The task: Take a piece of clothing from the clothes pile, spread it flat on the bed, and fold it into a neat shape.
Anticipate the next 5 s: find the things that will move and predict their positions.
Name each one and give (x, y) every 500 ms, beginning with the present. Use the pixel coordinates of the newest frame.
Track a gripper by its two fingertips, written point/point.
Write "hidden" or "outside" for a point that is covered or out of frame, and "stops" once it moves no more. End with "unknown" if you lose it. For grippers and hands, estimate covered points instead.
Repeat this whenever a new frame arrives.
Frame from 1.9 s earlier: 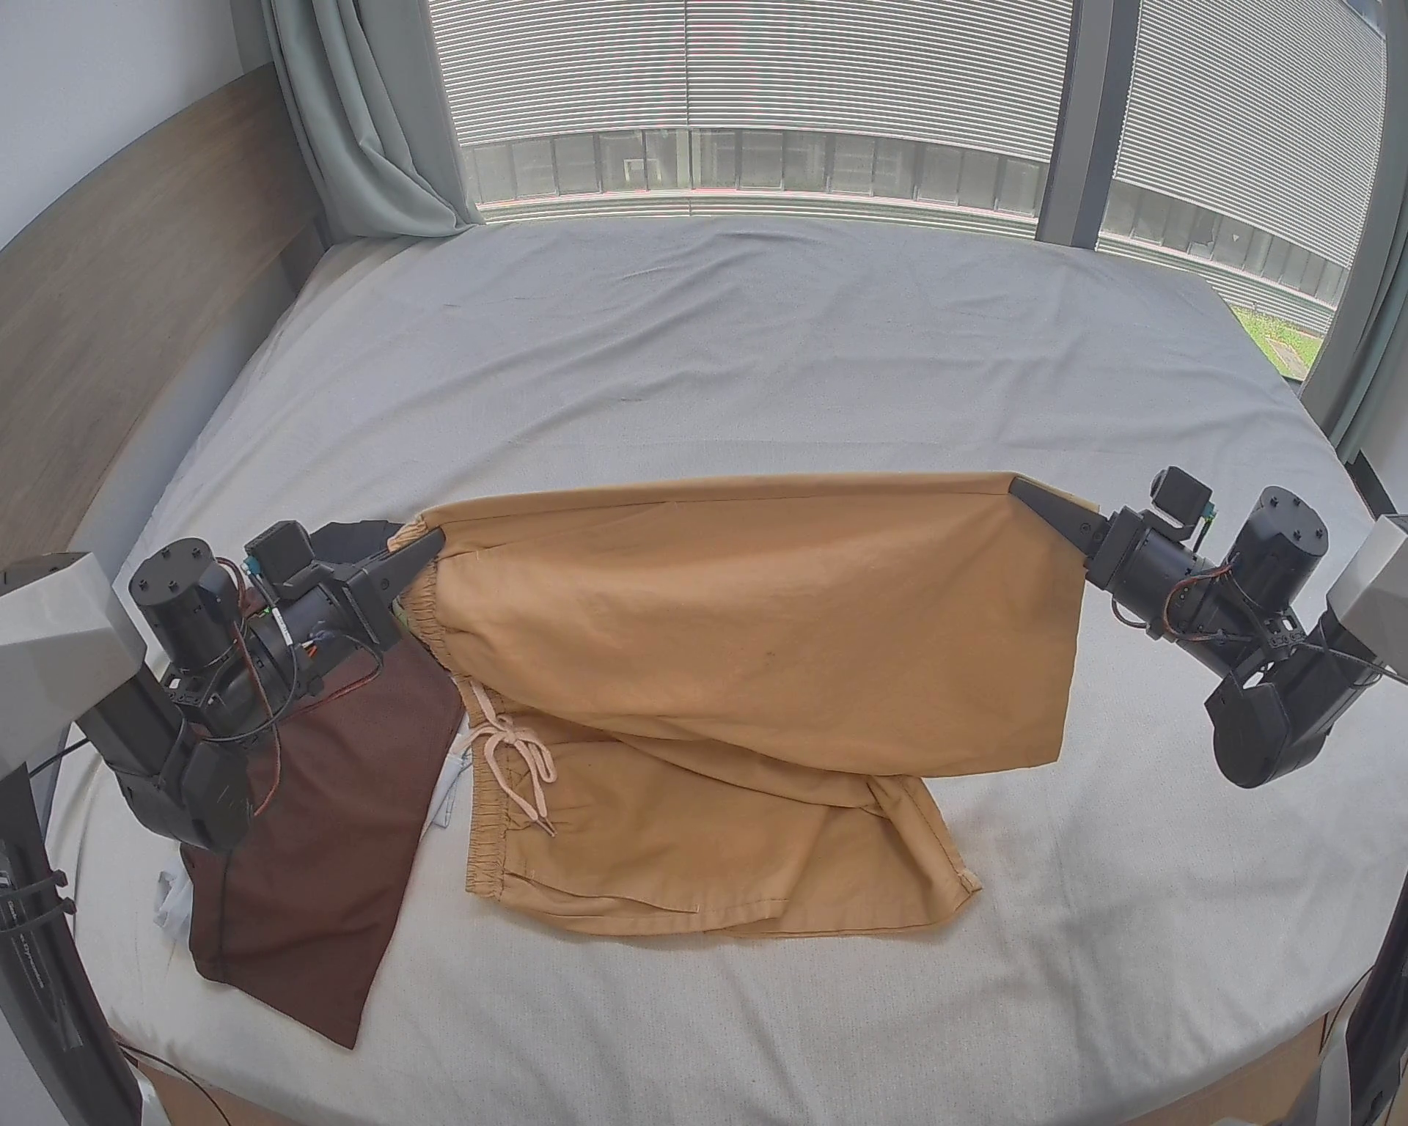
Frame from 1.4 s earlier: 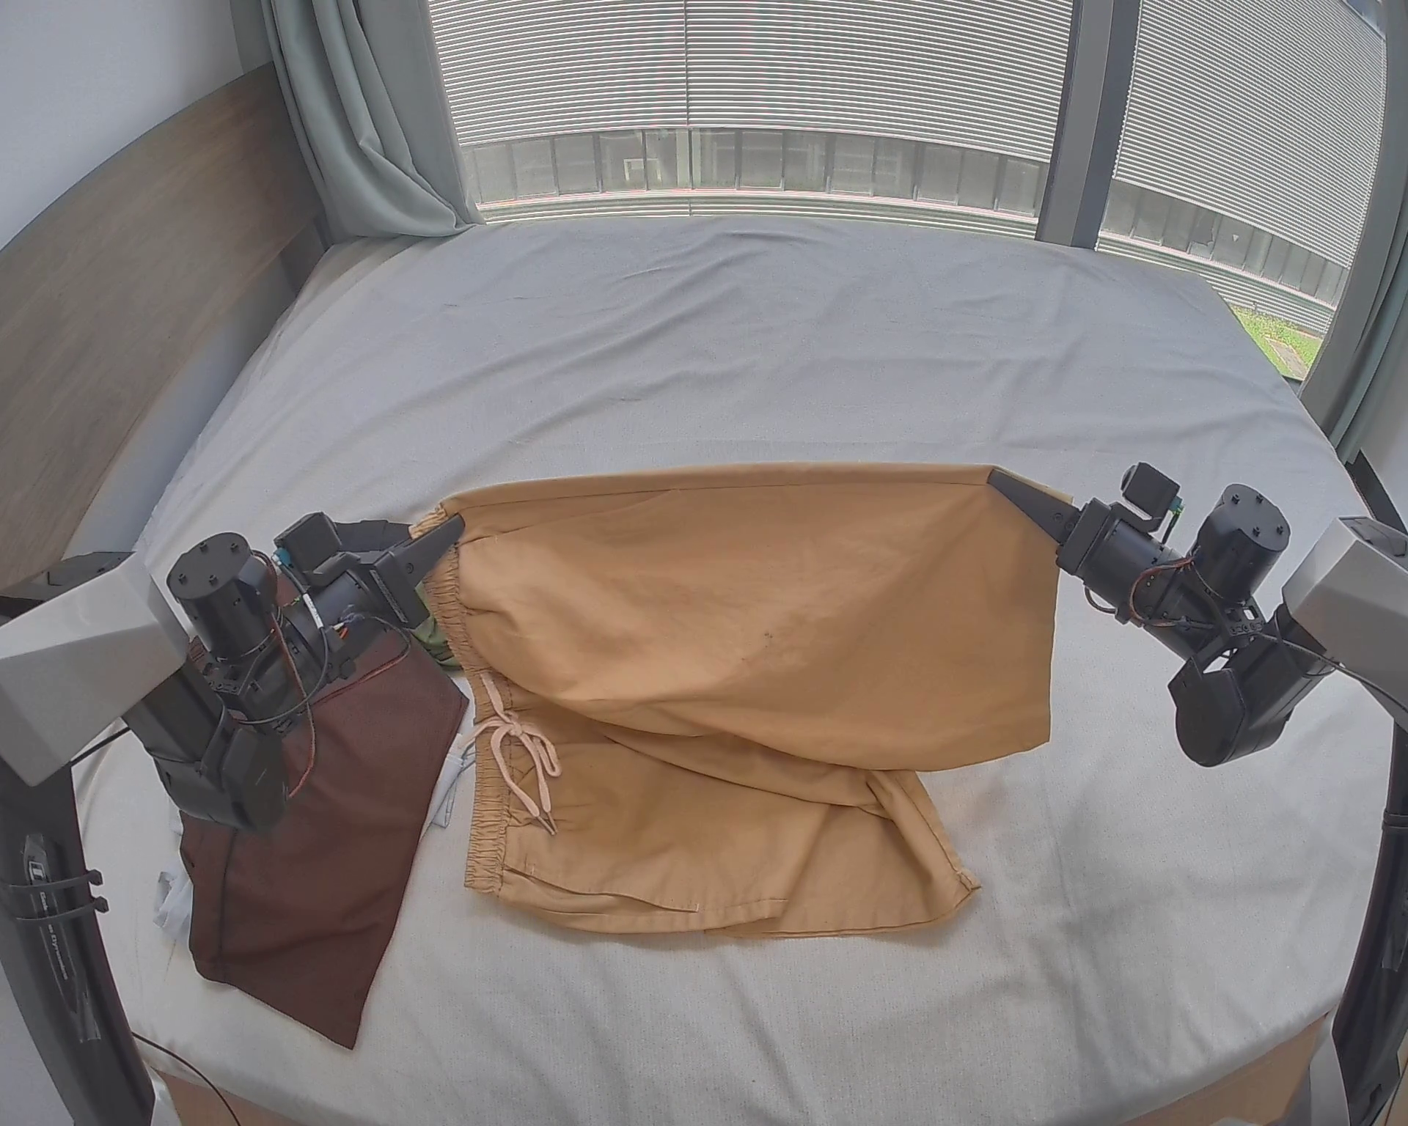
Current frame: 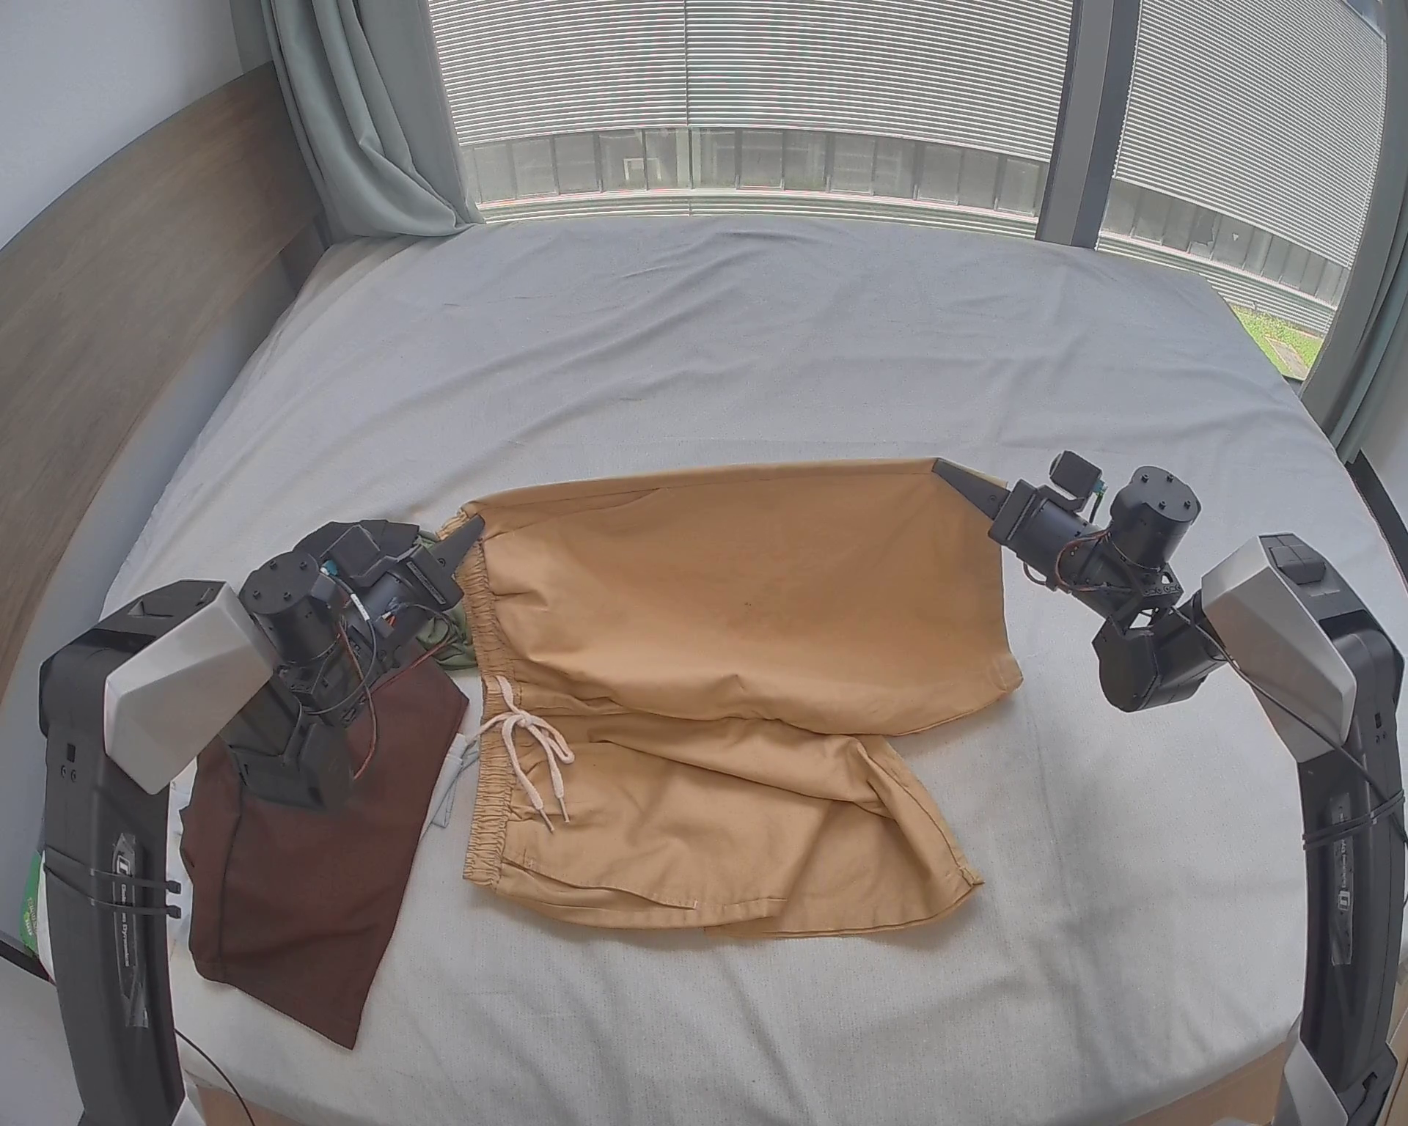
tan drawstring shorts: (726, 693) (720, 709) (717, 728) stops
robot's left gripper: (475, 526)/(478, 525) (461, 549)/(503, 517) (448, 606)/(491, 570) (413, 635)/(446, 601) (348, 637)/(365, 667) (338, 648)/(355, 706) (353, 669)/(394, 748) (380, 704)/(426, 783) stops
robot's right gripper: (940, 463)/(941, 464) (924, 467)/(951, 484) (926, 522)/(954, 538) (936, 598)/(967, 609) (1009, 622)/(1033, 623) (1024, 610)/(1043, 608) (1020, 652)/(1041, 650) (995, 748)/(1022, 747) (970, 822)/(1008, 820) (958, 874)/(1001, 873) (945, 888)/(989, 890)

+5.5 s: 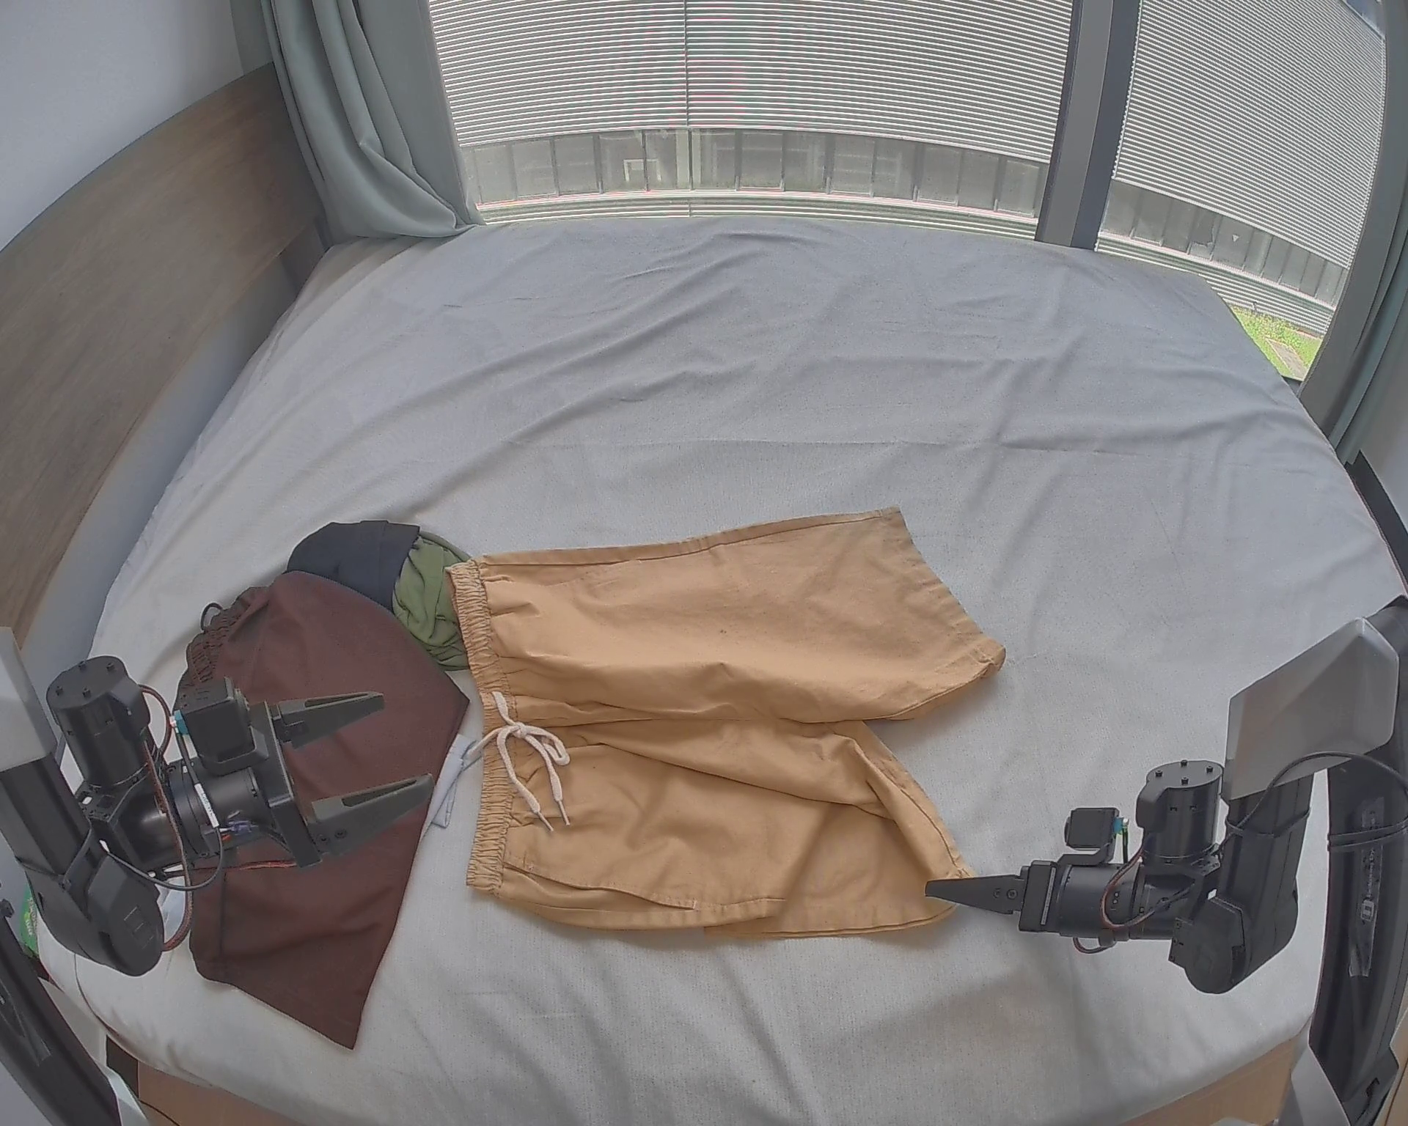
robot's right gripper: (930, 884)/(973, 890) (949, 881)/(952, 881) (1002, 802)/(1004, 802) (1015, 751)/(1018, 752) (1007, 705)/(1010, 705) (985, 703)/(1026, 707) (954, 783)/(1009, 779) (919, 881)/(977, 867) (880, 922)/(941, 911) (847, 907)/(909, 906) (872, 903)/(891, 903)

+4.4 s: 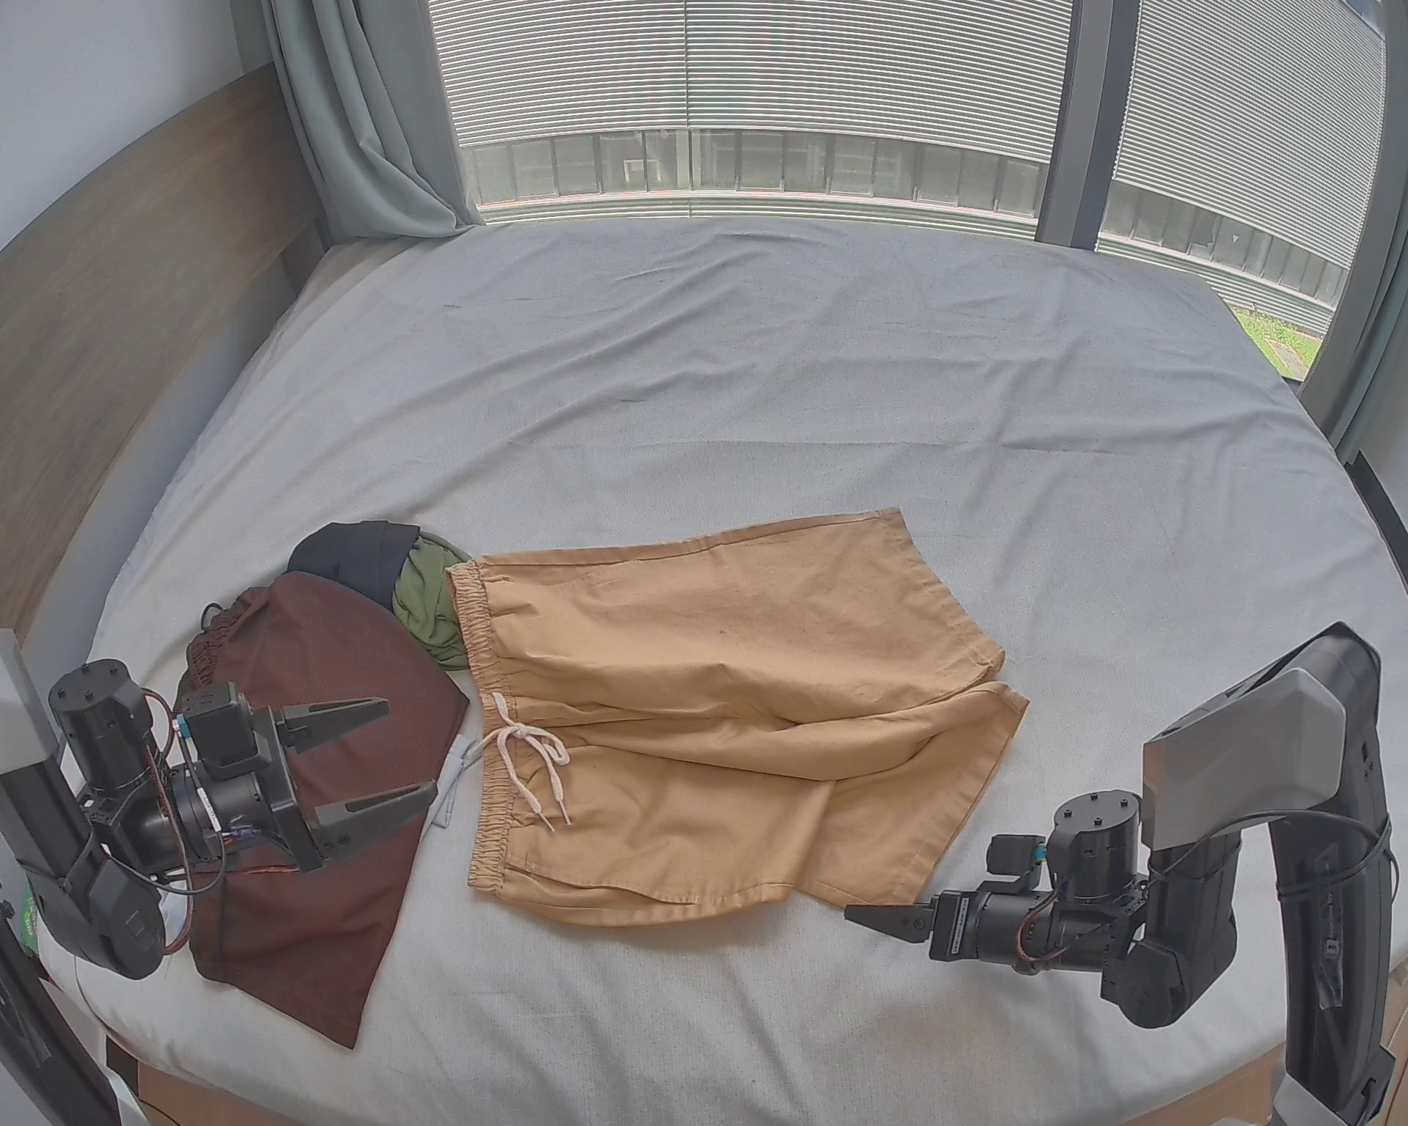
robot's left gripper: (385, 709)/(430, 788) (385, 709)/(430, 789) (385, 709)/(431, 789) (384, 707)/(429, 786) (385, 710)/(430, 788) (391, 722)/(436, 799) (412, 793)/(454, 859) (428, 843)/(466, 877) (441, 866)/(485, 886) (461, 873)/(512, 882) (475, 867)/(530, 873)
robot's right gripper: (849, 908)/(912, 907) (858, 902)/(901, 902) (906, 914)/(910, 913) (992, 879)/(996, 878) (1003, 877)/(1009, 876) (963, 899)/(1022, 877) (962, 895)/(1021, 872) stops

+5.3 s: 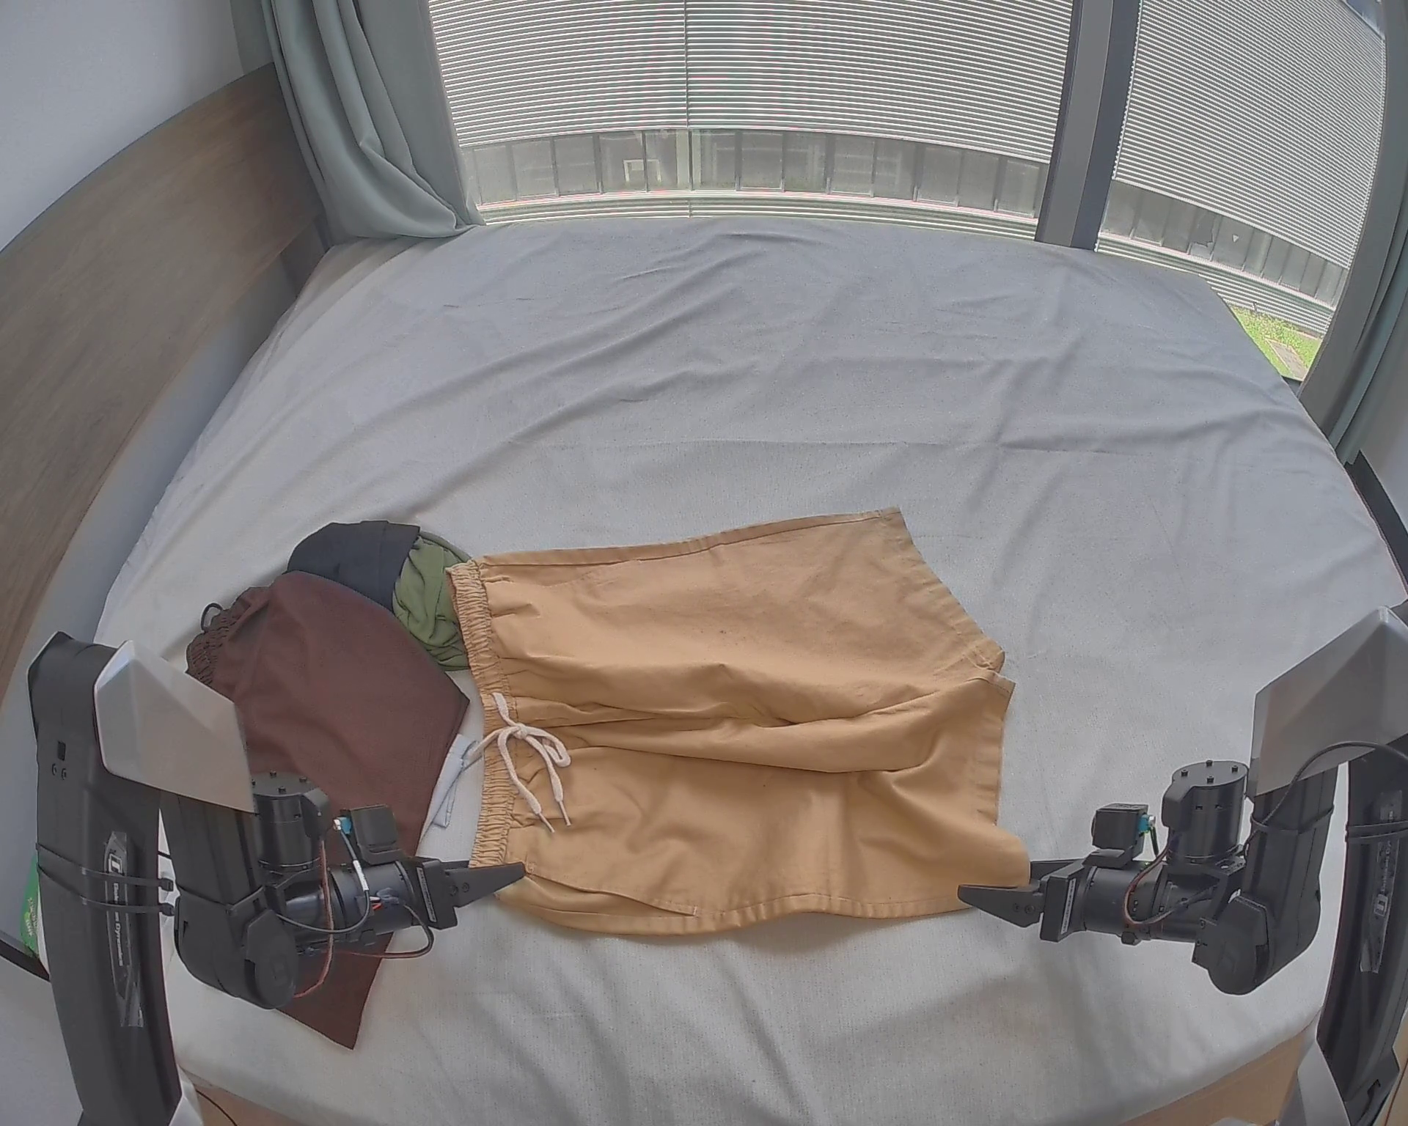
tan drawstring shorts: (735, 726) (735, 726) (735, 729) (736, 743) (738, 759) (740, 775) (741, 783) stops
robot's left gripper: (489, 868)/(523, 872) (505, 873)/(510, 873) (505, 873)/(510, 874) (504, 876)/(508, 877) (479, 920)/(482, 921) (467, 939)/(470, 941) (468, 943)/(478, 949) (461, 938)/(506, 964) (483, 950)/(486, 952) stops
robot's right gripper: (962, 888)/(1021, 865) (961, 888)/(1021, 865) (963, 896)/(1020, 870) (997, 890)/(1000, 889) (1009, 919)/(1012, 918) (1024, 942)/(1027, 941) (1000, 949)/(1044, 924) (987, 955)/(1049, 921) (982, 959)/(1042, 924) (978, 974)/(1037, 938) (1005, 956)/(1008, 954)

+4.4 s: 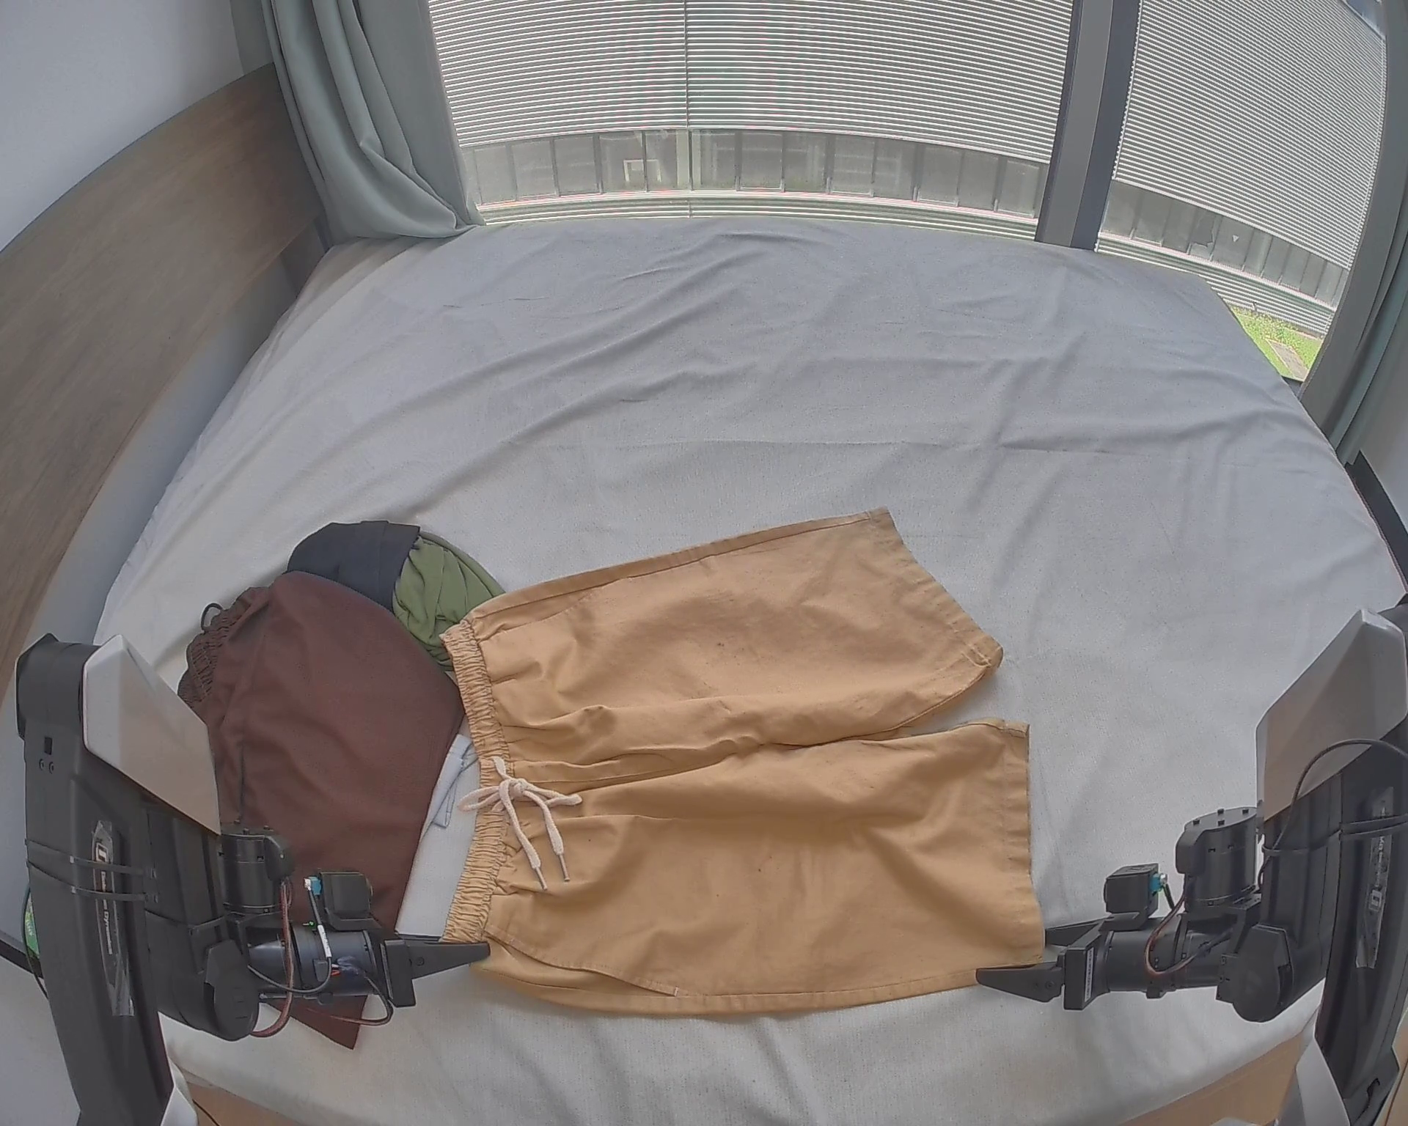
tan drawstring shorts: (741, 783) (741, 787) (740, 790) (739, 794) (737, 794) (736, 780) (733, 757) (733, 734) (733, 721) (730, 711) (727, 701)
robot's left gripper: (483, 950)/(487, 952) (484, 950)/(487, 952) (479, 960)/(483, 962) (475, 986)/(478, 989) (474, 987)/(477, 990) (476, 944)/(479, 946) (473, 869)/(476, 871) (463, 818)/(466, 818) (462, 797)/(465, 798) (458, 788)/(461, 789) (456, 784)/(459, 785)
robot's right gripper: (979, 971)/(1038, 935) (1004, 956)/(1009, 953) (1010, 961)/(1013, 958) (1010, 960)/(1014, 958) (1012, 939)/(1015, 936) (1013, 895)/(1016, 892) (1017, 835)/(1020, 834) (1021, 805)/(1024, 803) (1031, 778)/(1034, 776) (1034, 741)/(1037, 740) (1035, 719)/(1038, 717)

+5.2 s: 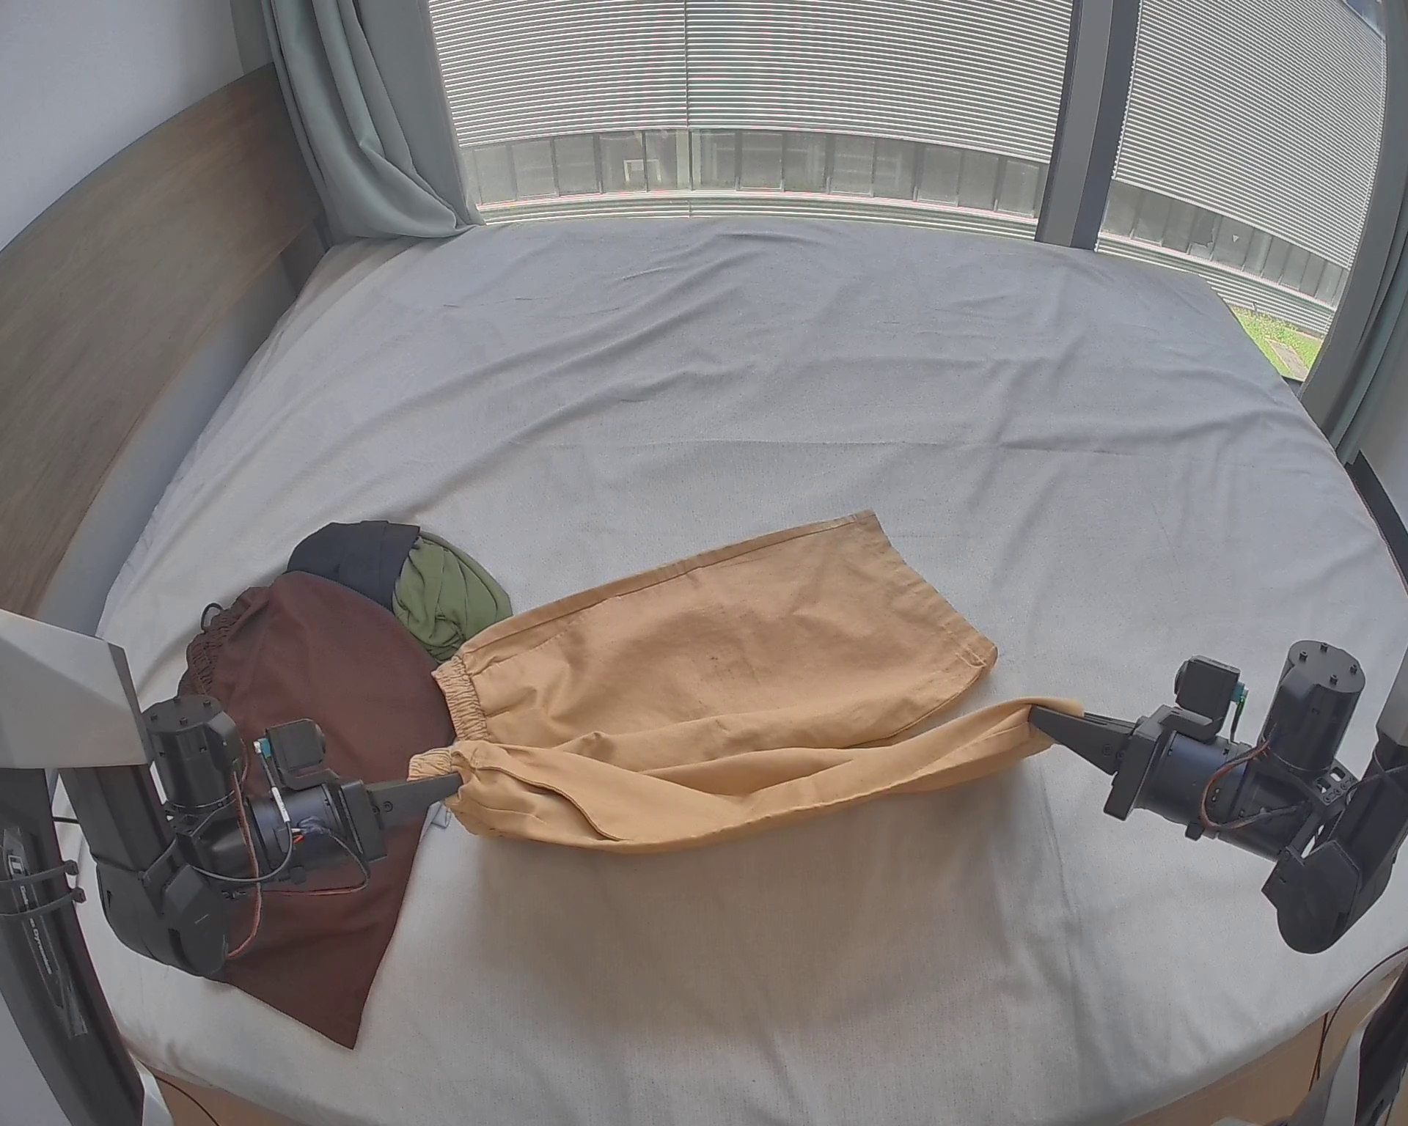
tan drawstring shorts: (726, 697) (726, 689) (728, 681) (732, 674) (733, 669) (733, 663) (732, 661) stops
robot's left gripper: (455, 782)/(458, 782) (449, 774)/(452, 775) (444, 762)/(447, 762) (442, 742)/(445, 742) (437, 707)/(441, 705) (442, 692)/(446, 690) (456, 674)/(460, 672) (456, 673)/(460, 670) (460, 673)/(464, 671) (424, 672)/(476, 639) (422, 664)/(474, 630)
robot's right gripper: (1034, 710)/(1037, 709) (1024, 671)/(1027, 670) (1005, 602)/(1008, 602) (989, 544)/(992, 545) (969, 519)/(971, 520) (956, 498)/(959, 498) (940, 492)/(943, 493) (921, 492)/(924, 493) (911, 505)/(914, 505) (878, 519)/(928, 531) (897, 560)/(948, 575)

